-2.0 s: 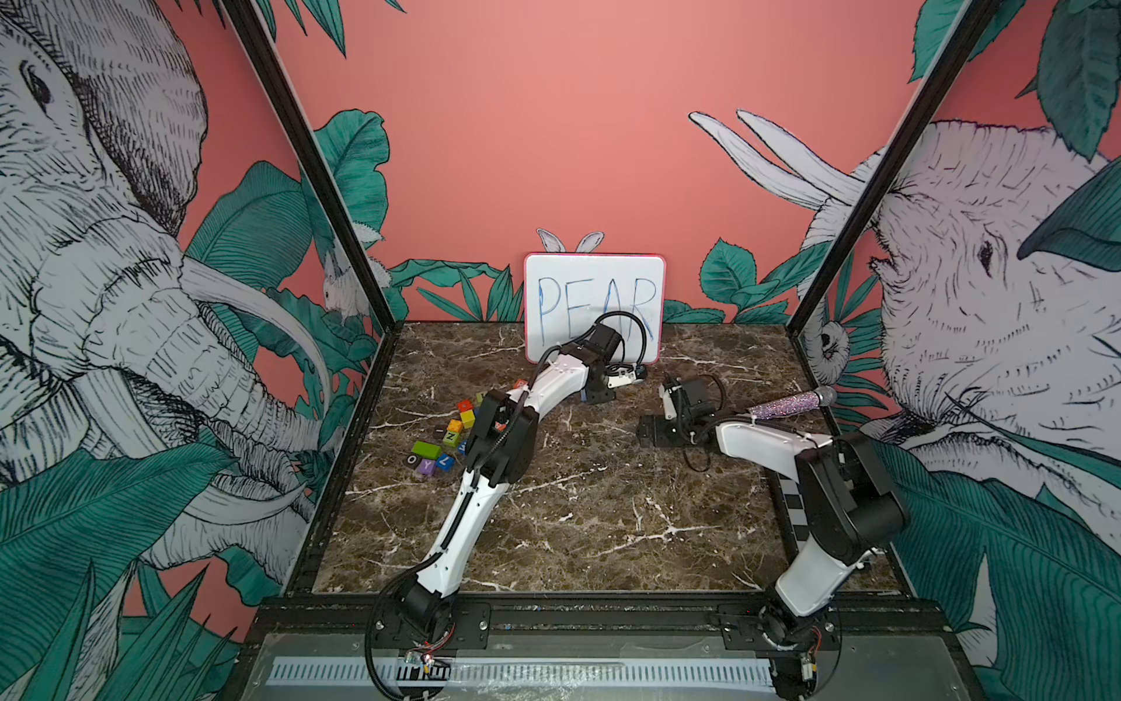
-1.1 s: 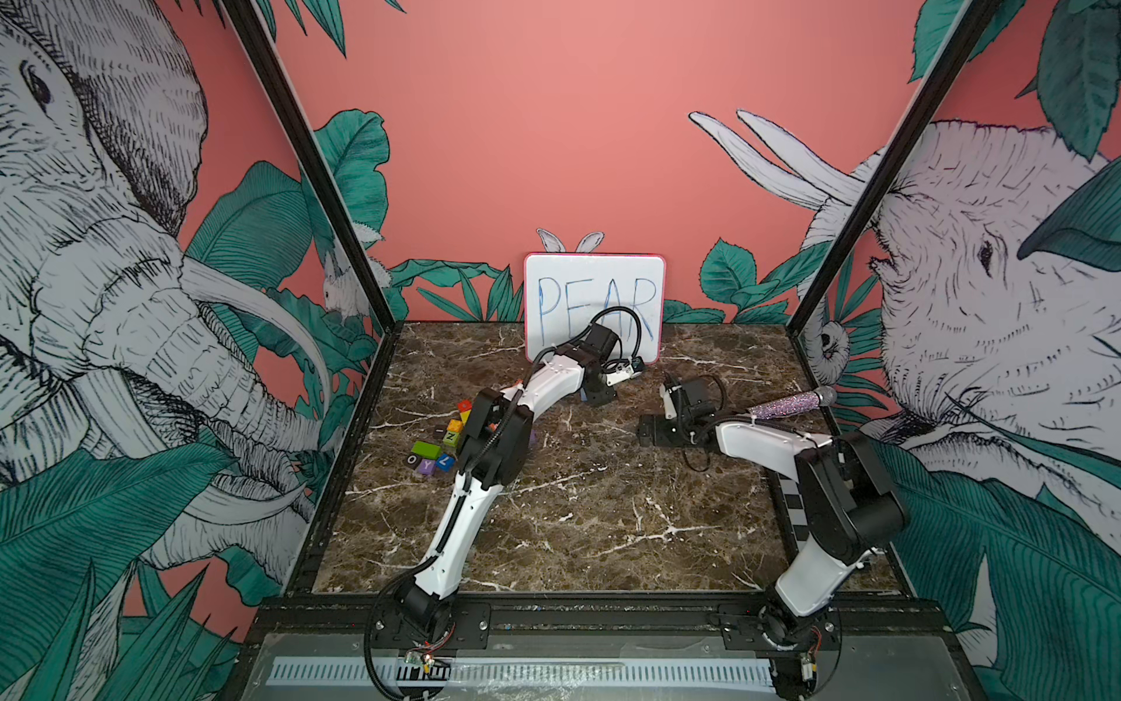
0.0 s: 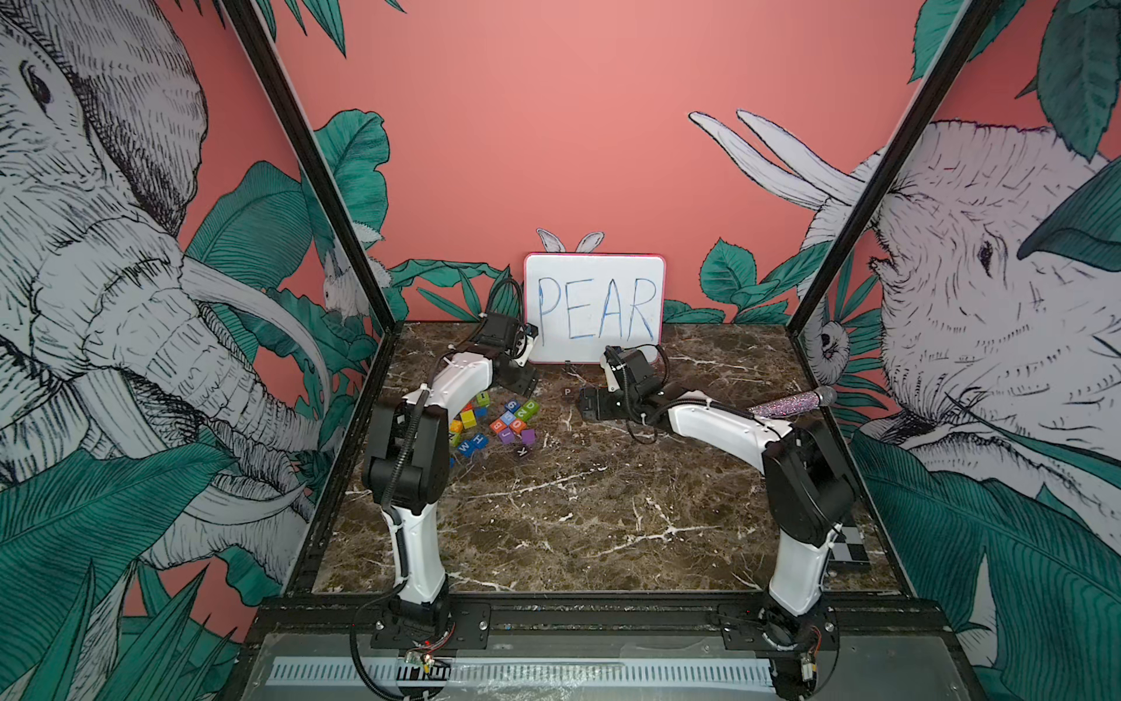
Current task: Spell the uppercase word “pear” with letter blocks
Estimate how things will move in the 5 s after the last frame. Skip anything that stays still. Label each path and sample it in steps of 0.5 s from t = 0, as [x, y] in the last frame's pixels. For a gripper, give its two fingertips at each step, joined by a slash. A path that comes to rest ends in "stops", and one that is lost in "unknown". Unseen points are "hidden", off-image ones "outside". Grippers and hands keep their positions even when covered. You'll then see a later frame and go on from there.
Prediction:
left gripper: [515, 387]/[531, 391] [508, 379]/[526, 386] [508, 380]/[526, 387] [510, 382]/[528, 391] [511, 384]/[528, 391] [512, 384]/[527, 391] [513, 384]/[526, 391] [513, 384]/[526, 391] [520, 385]/[532, 391] [530, 384]/[544, 388] [549, 379]/[563, 381]

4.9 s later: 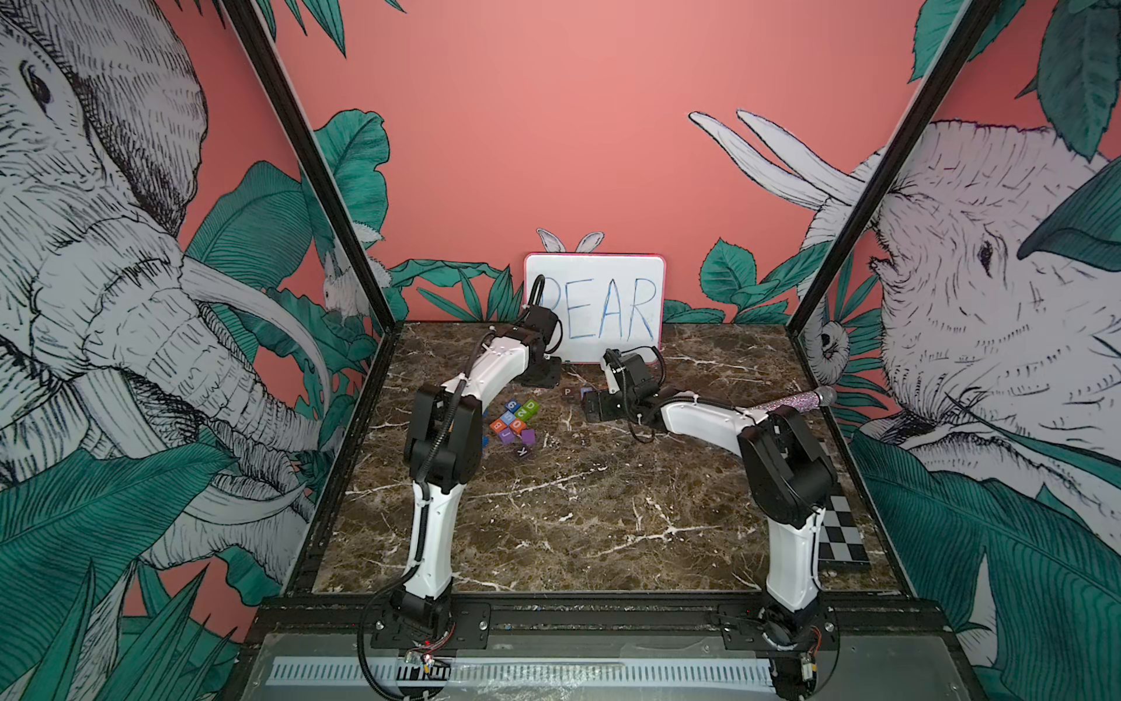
left gripper: [543, 380]/[557, 382] [571, 375]/[585, 375] [594, 378]/[608, 377] [615, 381]/[629, 379] [617, 384]/[631, 382] stops
right gripper: [585, 414]/[585, 398] [608, 415]/[608, 400] [620, 413]/[621, 398] [632, 413]/[634, 397] stops

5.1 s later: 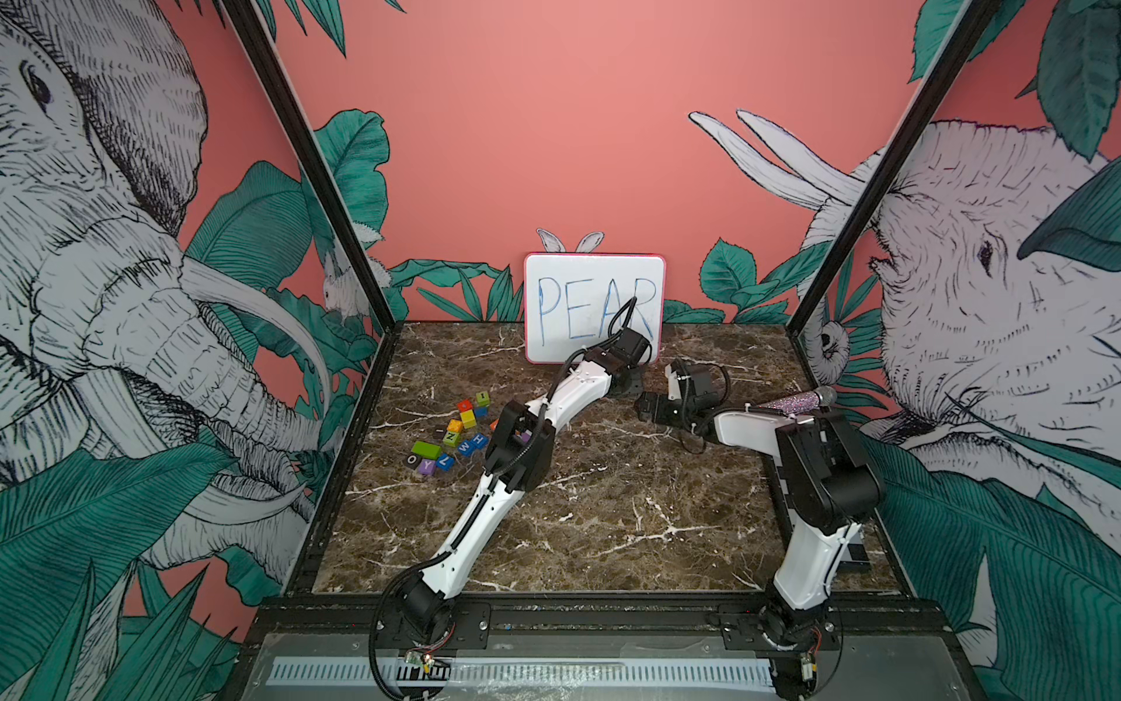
left gripper: [617, 391]/[631, 389] [617, 391]/[631, 389] [616, 391]/[631, 389] [615, 393]/[634, 389] [615, 388]/[634, 386] [601, 389]/[621, 388] [573, 398]/[592, 398] [557, 397]/[576, 397] [555, 396]/[574, 396] [552, 397]/[571, 397] [528, 410]/[547, 410]
right gripper: [638, 415]/[639, 400] [638, 414]/[639, 398] [638, 414]/[639, 398] [638, 414]/[639, 398] [638, 413]/[639, 397] [636, 409]/[637, 394] [630, 402]/[632, 388] [623, 392]/[625, 378] [619, 387]/[621, 373] [620, 388]/[622, 374] [653, 406]/[653, 391]

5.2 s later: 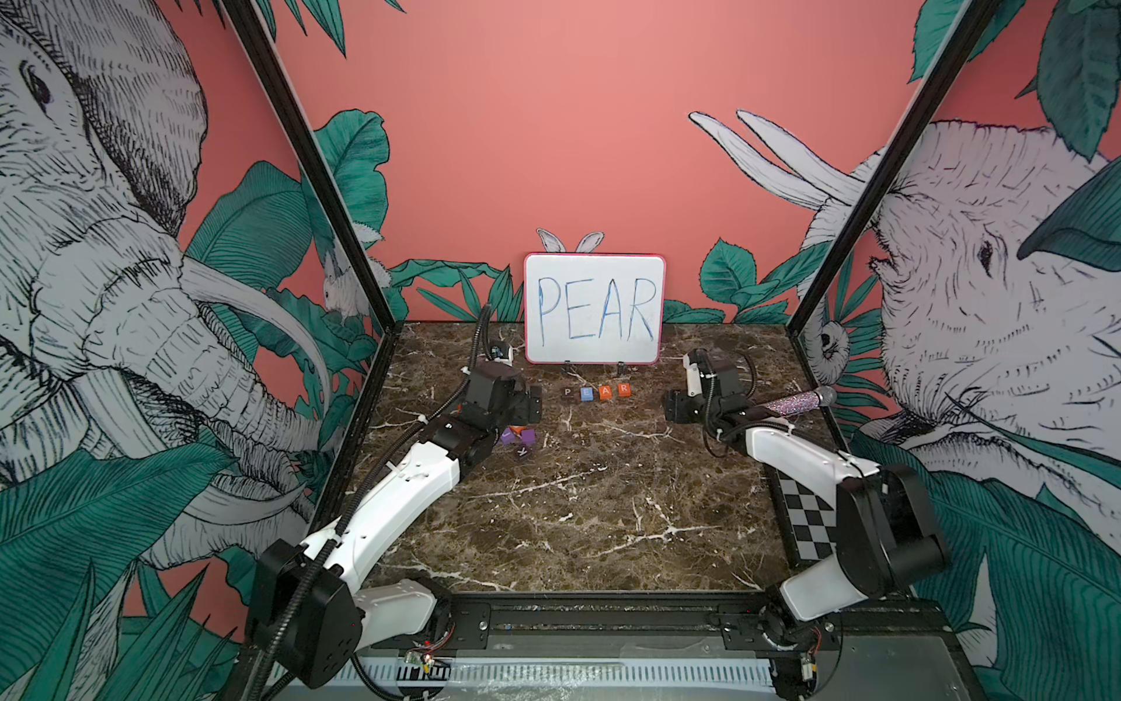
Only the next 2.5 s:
left gripper: [518, 415]/[538, 415] [493, 427]/[513, 427] [474, 433]/[493, 433] [468, 438]/[488, 438] [461, 440]/[480, 440] [457, 440]/[476, 440]
right gripper: [666, 414]/[666, 398] [680, 439]/[679, 423] [702, 452]/[700, 436] [713, 450]/[713, 434] stops

